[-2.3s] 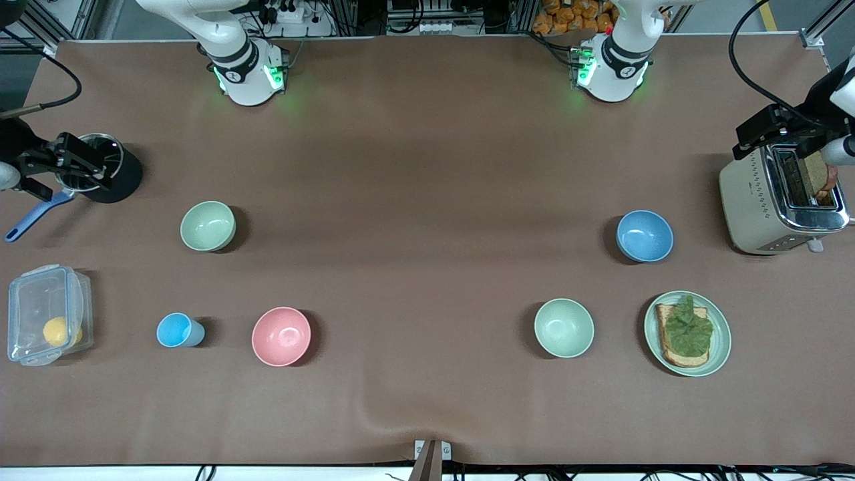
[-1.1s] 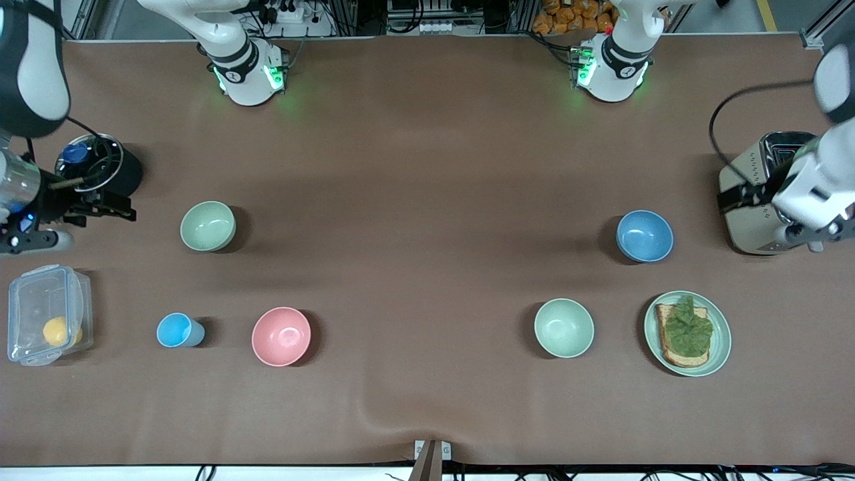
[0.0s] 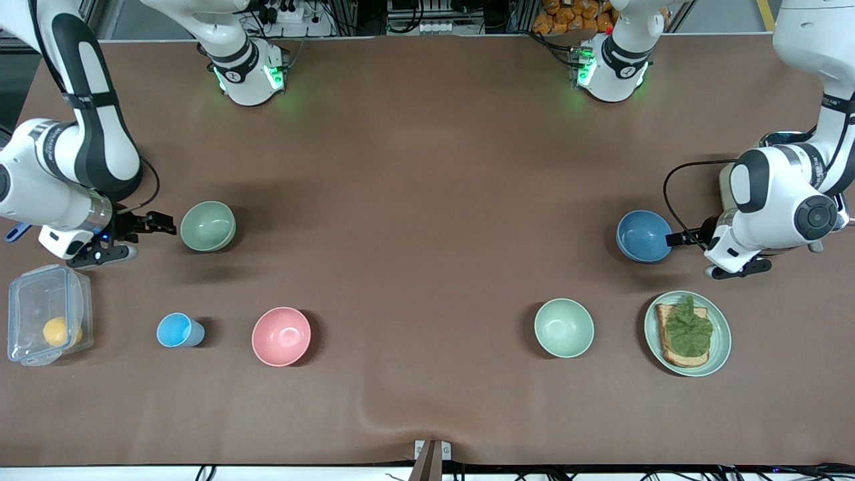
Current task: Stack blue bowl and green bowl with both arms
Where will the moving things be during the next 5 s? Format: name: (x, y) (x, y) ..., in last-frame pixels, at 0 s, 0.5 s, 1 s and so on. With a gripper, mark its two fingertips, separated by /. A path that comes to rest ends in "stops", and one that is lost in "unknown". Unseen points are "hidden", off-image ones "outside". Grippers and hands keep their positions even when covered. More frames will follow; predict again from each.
green bowl: (208, 226) (208, 226) (208, 226) (209, 226) (214, 226) (230, 229) (279, 224) (360, 210) (394, 209) (412, 213) (421, 216)
robot's left gripper: (670, 241)/(703, 235) (665, 237)/(691, 232) (661, 236)/(678, 233) (666, 235)/(667, 234) (667, 239)/(669, 239) (674, 231)/(676, 231) (683, 227)/(685, 227) (667, 237)/(669, 237) stops
robot's right gripper: (137, 239)/(172, 231) (159, 239)/(193, 233) (167, 238)/(193, 232) (184, 233)/(196, 230) (192, 233)/(193, 232) (205, 233)/(207, 233) (255, 224)/(257, 224) (337, 204)/(339, 205) (391, 204)/(392, 205) (400, 208)/(402, 208) (398, 208)/(403, 209)

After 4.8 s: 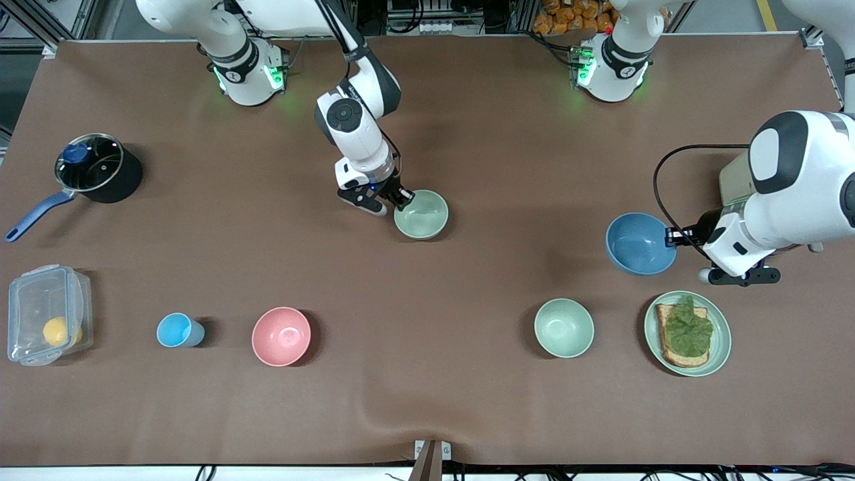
blue bowl: (641, 243) (638, 243) (626, 243) (573, 233) (519, 227) (478, 218) (454, 212) (440, 210) (426, 209) (418, 209) (418, 211)
robot's left gripper: (668, 243)/(670, 243) (666, 243)/(667, 243) (655, 244)/(657, 244) (600, 234)/(602, 234) (541, 228)/(543, 228) (506, 216)/(508, 215) (478, 207)/(480, 207) (459, 208)/(460, 208) (447, 205)/(449, 204) stops
robot's right gripper: (400, 208)/(401, 208) (391, 204)/(406, 211) (375, 199)/(402, 217) (363, 206)/(382, 233) (386, 210)/(401, 237) stops

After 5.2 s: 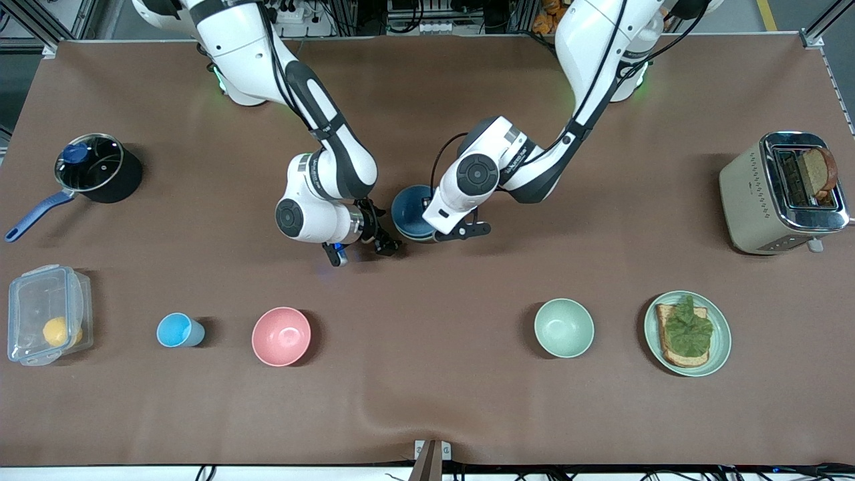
robot's left gripper: (442, 206)/(444, 206) (440, 209)/(449, 208) (435, 226)/(469, 220) (528, 220)/(571, 207) (596, 211)/(644, 196) (660, 198)/(714, 190) (689, 177)/(747, 172) (691, 163)/(751, 159) (697, 157)/(756, 153) (713, 154)/(773, 148) (719, 157)/(777, 150)
robot's right gripper: (384, 214)/(398, 242) (384, 214)/(398, 242) (384, 215)/(398, 243) (372, 217)/(387, 246) (338, 220)/(357, 249) (273, 231)/(297, 258) (163, 233)/(194, 254) (84, 224)/(120, 239) (41, 197)/(82, 206) (29, 197)/(74, 202) (29, 198)/(75, 202)

